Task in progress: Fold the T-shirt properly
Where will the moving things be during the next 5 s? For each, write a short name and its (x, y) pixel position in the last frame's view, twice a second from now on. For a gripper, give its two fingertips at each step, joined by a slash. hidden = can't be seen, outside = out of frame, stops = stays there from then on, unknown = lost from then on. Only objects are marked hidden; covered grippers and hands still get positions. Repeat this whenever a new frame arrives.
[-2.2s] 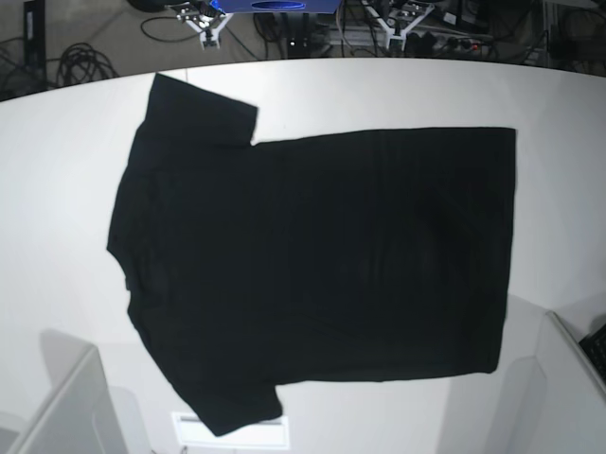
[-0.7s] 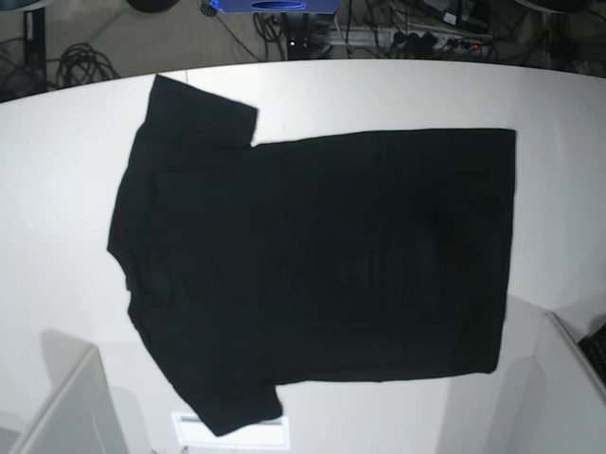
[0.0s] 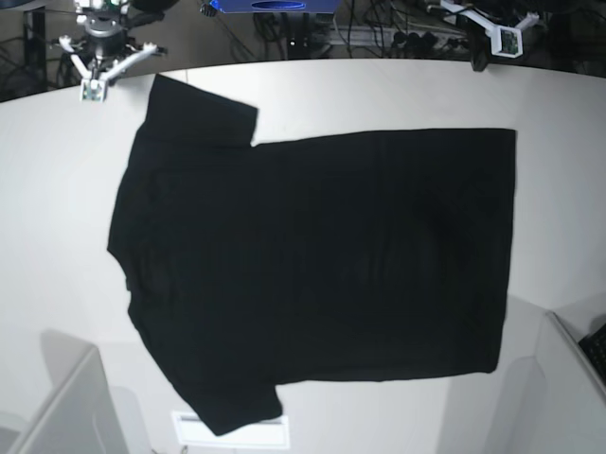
black T-shirt: (304, 253) (304, 253) (304, 253) (305, 253) (305, 253) (306, 247) (307, 237) (306, 238) (306, 253) (308, 268) (311, 279)
robot's left gripper: (477, 69)/(477, 69) (489, 99)/(489, 99) (549, 109)/(514, 115) (542, 108)/(516, 122) (530, 125)/(507, 143) (499, 149)/(498, 150) (505, 131)/(504, 132) (506, 155)/(505, 155) (504, 192)/(503, 192) (504, 208)/(503, 209) (507, 229)/(507, 230)
robot's right gripper: (109, 88)/(108, 88) (148, 136)/(133, 128) (139, 132)/(127, 116) (175, 132)/(161, 120) (170, 118)/(169, 118) (170, 118)/(169, 118) (165, 101)/(164, 100) (164, 130)/(163, 130) (166, 182)/(165, 182) (144, 217)/(144, 216) (154, 247)/(153, 247)

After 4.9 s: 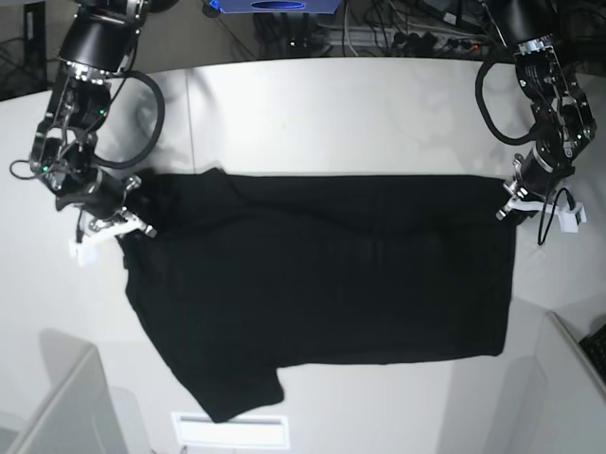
black T-shirt: (311, 278) (311, 283) (311, 285) (311, 285) (311, 285) (311, 285) (311, 285) (311, 284) (306, 266) (301, 246) (297, 219)
robot's left gripper: (507, 225)/(506, 225) (511, 238)/(511, 239) (510, 245)/(510, 246) (526, 257)/(505, 282) (549, 179)/(536, 211) (527, 181)/(508, 209) (516, 200)/(503, 230) (504, 205)/(503, 206) (505, 191)/(504, 192) (502, 161)/(501, 163) (497, 136)/(496, 137)
robot's right gripper: (151, 241)/(150, 240) (156, 261)/(155, 261) (155, 257)/(154, 257) (114, 275)/(100, 261) (110, 208)/(96, 184) (129, 214)/(118, 189) (131, 219)/(121, 194) (120, 202)/(120, 200) (116, 187)/(116, 185) (112, 163)/(111, 161) (110, 129)/(109, 128)

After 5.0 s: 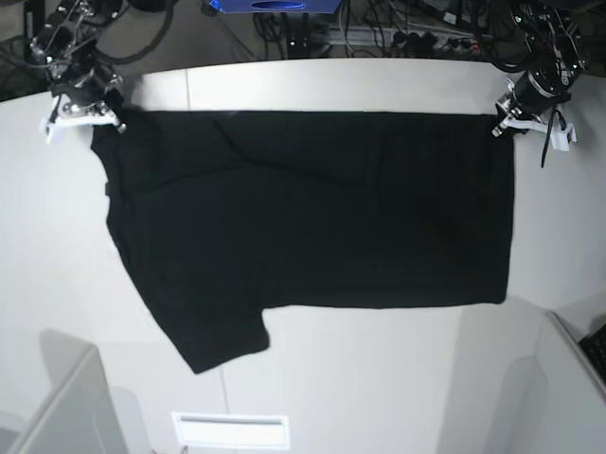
black T-shirt: (297, 219) (295, 203) (301, 192) (304, 185) stops
robot's left gripper: (497, 136)/(496, 137) (497, 111)/(495, 112) (511, 101)/(510, 102) (513, 101)/(509, 104) (601, 146)/(578, 170) (591, 246)/(569, 257) (567, 237)/(543, 247) (572, 220)/(530, 236) (571, 216)/(530, 233) (567, 233)/(530, 256) (549, 255)/(513, 277)
robot's right gripper: (110, 129)/(109, 128) (108, 114)/(107, 113) (108, 104)/(107, 103) (112, 105)/(102, 93) (53, 171)/(40, 154) (108, 288)/(91, 274) (142, 328)/(117, 314) (176, 317)/(149, 308) (178, 312)/(158, 306) (173, 306)/(173, 305) (179, 306)/(178, 306)

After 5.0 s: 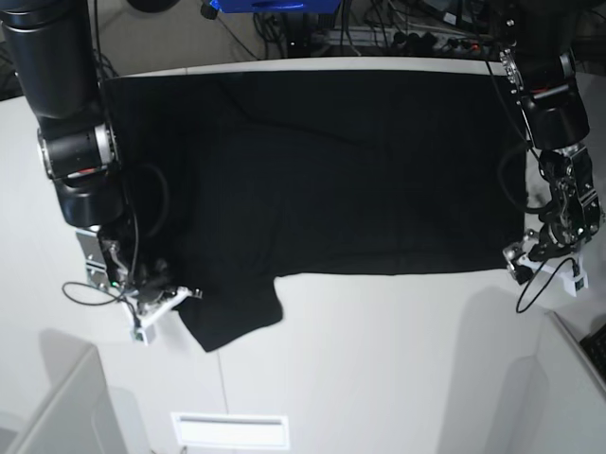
black T-shirt: (304, 185) (304, 185) (303, 185) (303, 184) (302, 181) (302, 177) (305, 161) (304, 152) (305, 144) (305, 135) (307, 133)
robot's left gripper: (549, 255)/(513, 277) (519, 262)/(486, 274) (506, 263)/(505, 263) (500, 264)/(498, 265) (515, 265)/(513, 265) (506, 246)/(505, 246) (524, 240)/(522, 240) (518, 221)/(517, 221) (516, 214)/(514, 214) (507, 204)/(506, 204) (524, 182)/(522, 182)
robot's right gripper: (179, 306)/(178, 306) (179, 306)/(179, 306) (181, 308)/(181, 308) (167, 314)/(167, 314) (164, 311)/(164, 311) (141, 299)/(141, 299) (135, 266)/(135, 266) (129, 246)/(129, 245) (120, 217)/(120, 217) (105, 196)/(105, 196) (113, 165)/(112, 165)

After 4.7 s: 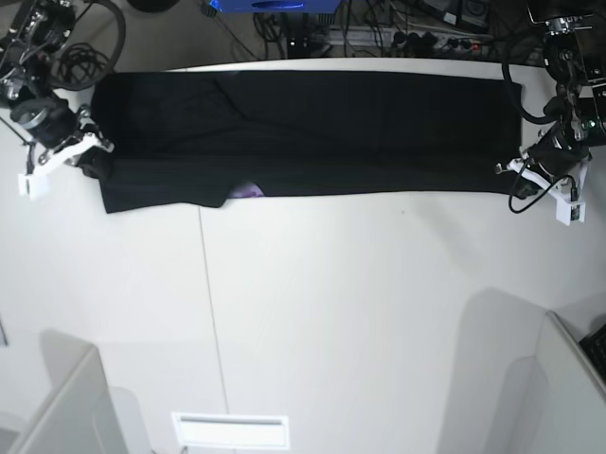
black T-shirt: (305, 133) (309, 132) (309, 132) (309, 131) (310, 131) (310, 160) (311, 189) stops
robot's left gripper: (517, 194)/(516, 194) (527, 176)/(525, 176) (525, 175)/(524, 175) (542, 160)/(507, 161) (525, 155)/(525, 156) (501, 161)/(501, 161) (498, 207)/(498, 207) (557, 218)/(556, 218) (573, 185)/(541, 213) (524, 203)/(497, 225) (513, 201)/(508, 205)
robot's right gripper: (100, 184)/(100, 184) (115, 157)/(115, 157) (115, 148)/(115, 148) (118, 153)/(108, 146) (138, 176)/(137, 176) (146, 178)/(146, 178) (133, 221)/(132, 221) (139, 229)/(138, 228) (162, 203)/(162, 203) (165, 196)/(165, 196) (165, 197)/(165, 196)

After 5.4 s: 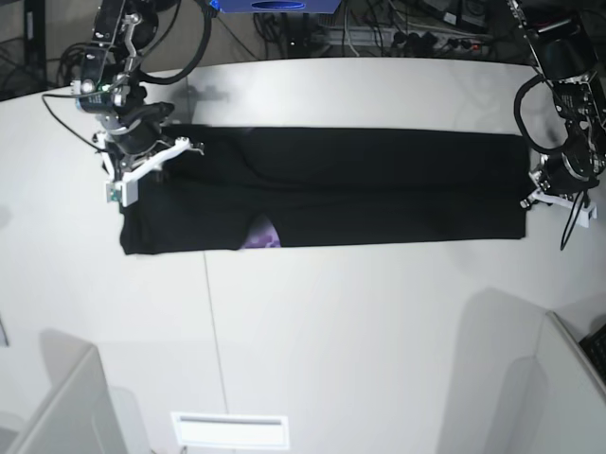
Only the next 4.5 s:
black T-shirt: (320, 186) (322, 185) (299, 186) (285, 186) (281, 186) (277, 186) stops
robot's left gripper: (525, 200)/(523, 201) (507, 202)/(505, 203) (438, 199)/(436, 200) (374, 214)/(372, 214) (338, 218)/(336, 218) (324, 213)/(322, 213) (333, 210)/(306, 215) (359, 215)/(321, 222) (510, 165)/(510, 165) (481, 168)/(481, 168)
robot's right gripper: (166, 187)/(166, 187) (144, 188)/(143, 188) (144, 188)/(144, 187) (147, 184)/(146, 184) (142, 183)/(142, 183) (142, 184)/(142, 184) (142, 188)/(141, 187) (147, 221)/(126, 213) (148, 229)/(113, 215) (161, 210)/(128, 200)

